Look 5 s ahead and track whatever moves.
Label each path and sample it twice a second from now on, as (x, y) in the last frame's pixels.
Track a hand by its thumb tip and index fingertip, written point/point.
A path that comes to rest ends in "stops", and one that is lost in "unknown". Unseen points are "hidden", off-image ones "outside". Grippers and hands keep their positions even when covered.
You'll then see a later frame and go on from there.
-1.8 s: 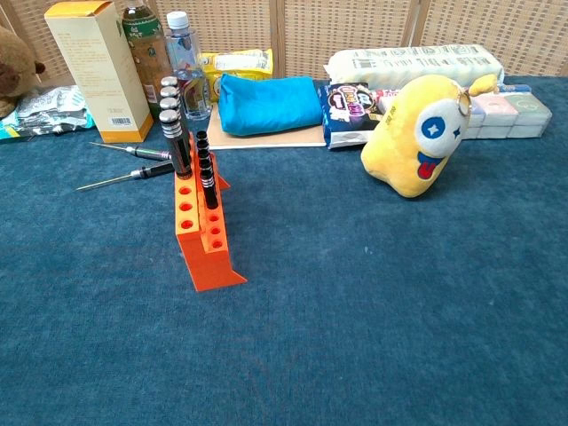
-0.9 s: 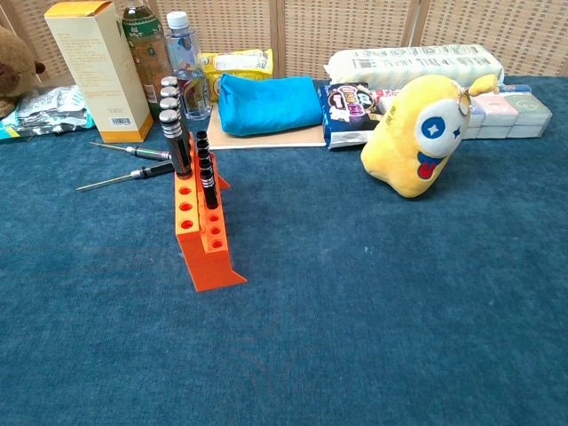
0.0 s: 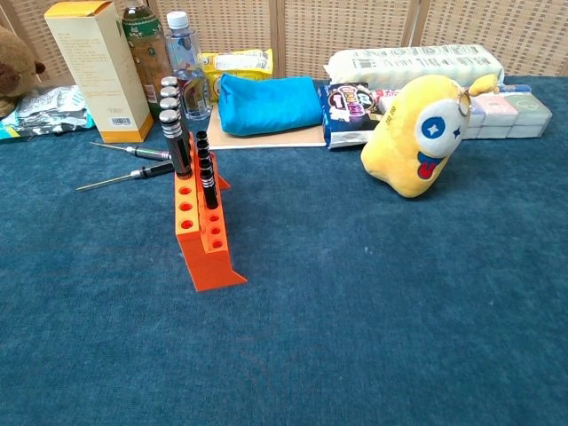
five-fingered robot hand: outside (44, 163)/(87, 106) (90, 183)/(133, 133) (118, 189)/(158, 138) (141, 190)/(184, 140) (146, 193)/(187, 146) (147, 197)/(188, 150) (149, 201)/(190, 154) (142, 203)/(184, 156) (139, 192)/(180, 142) (157, 192)/(193, 141)

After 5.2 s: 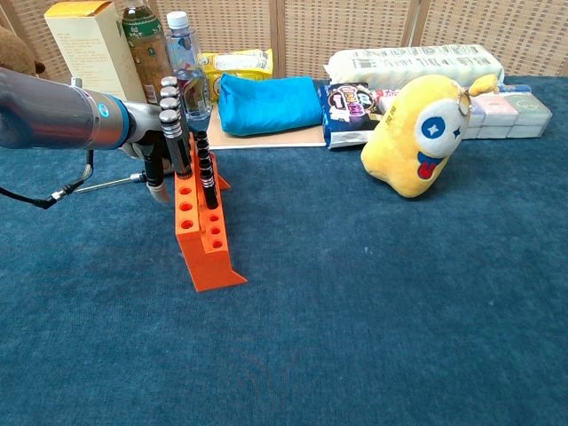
black-handled screwdriver: (132, 178) (130, 178) (128, 178) (127, 178) (127, 179) (123, 181) (106, 187) stops
five-fingered robot hand: (168, 201)/(202, 150) (163, 205)/(201, 155) (148, 205)/(188, 155) (153, 195)/(190, 143) (153, 206)/(190, 157) (143, 210)/(182, 163) (119, 212)/(162, 166) (134, 208)/(177, 162) (133, 218)/(175, 170) (115, 223)/(161, 174) (123, 210)/(169, 161)

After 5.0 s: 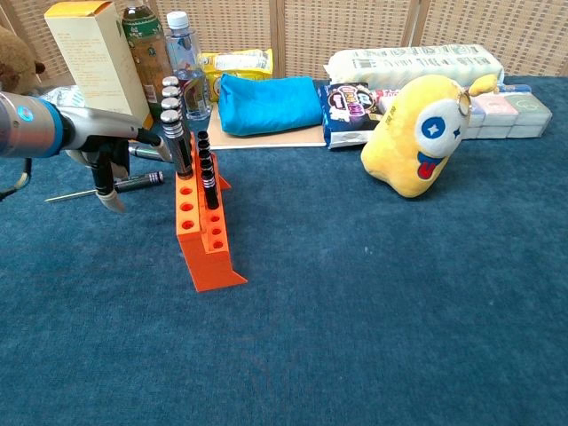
black-handled screwdriver: (106, 187) (106, 187) (95, 189) (88, 190) stops
five-fingered robot hand: (123, 210)/(169, 161) (129, 225)/(171, 177) (104, 227)/(152, 179) (94, 206)/(140, 163) (100, 192)/(127, 168) (105, 192)/(129, 172) (106, 194)/(127, 171) (108, 195)/(127, 172) (114, 194)/(133, 177) (118, 197)/(137, 180) (119, 195)/(136, 182)

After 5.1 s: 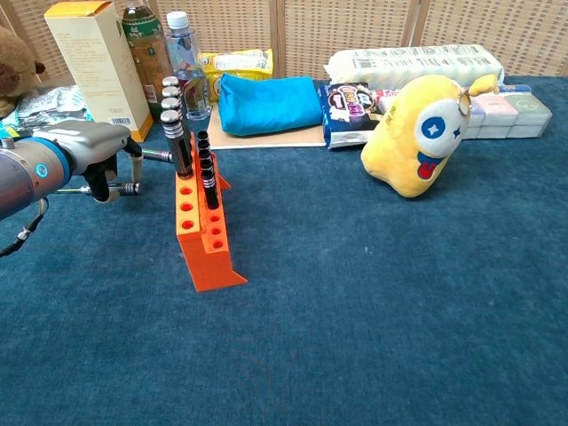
black-handled screwdriver: (88, 190) (88, 190) (93, 187) (100, 181) (95, 168) (79, 140) (71, 108) (63, 87) (67, 94) (89, 85) (123, 86)
five-fingered robot hand: (119, 195)/(136, 182) (122, 196)/(138, 183) (124, 198)/(139, 187) (122, 195)/(138, 186) (106, 172)/(121, 163) (69, 128)/(88, 116) (36, 77)/(56, 63) (20, 45)/(40, 32) (16, 42)/(39, 26) (37, 25)/(64, 8) (77, 28)/(105, 12)

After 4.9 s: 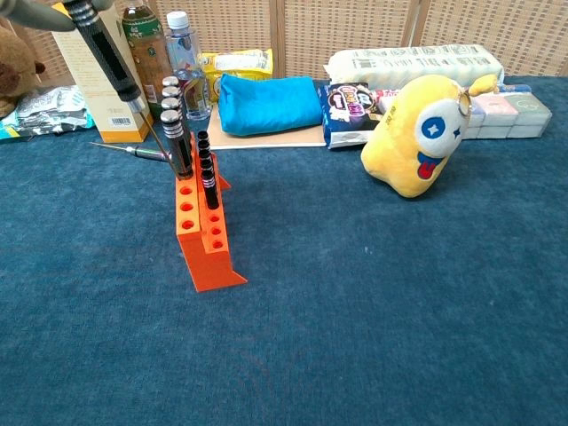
black-handled screwdriver: (121, 83) (133, 99) (138, 96) (138, 95) (134, 98) (136, 104) (145, 118) (171, 160) (182, 177) stops
five-fingered robot hand: (74, 24)/(101, 8) (92, 43)/(118, 30) (97, 42)/(123, 28) (97, 40)/(125, 26) (94, 43)/(122, 30) (97, 49)/(125, 36) (106, 57)/(138, 39) (121, 48)/(174, 11) (148, 51)/(211, 9) (190, 102)/(251, 53) (198, 136)/(261, 89)

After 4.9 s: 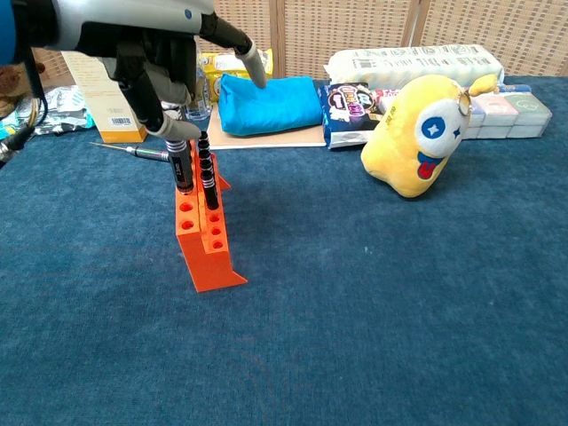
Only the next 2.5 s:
five-fingered robot hand: (199, 133)/(263, 86) (194, 147)/(256, 99) (181, 113)/(245, 46) (167, 79)/(225, 0) outside outside

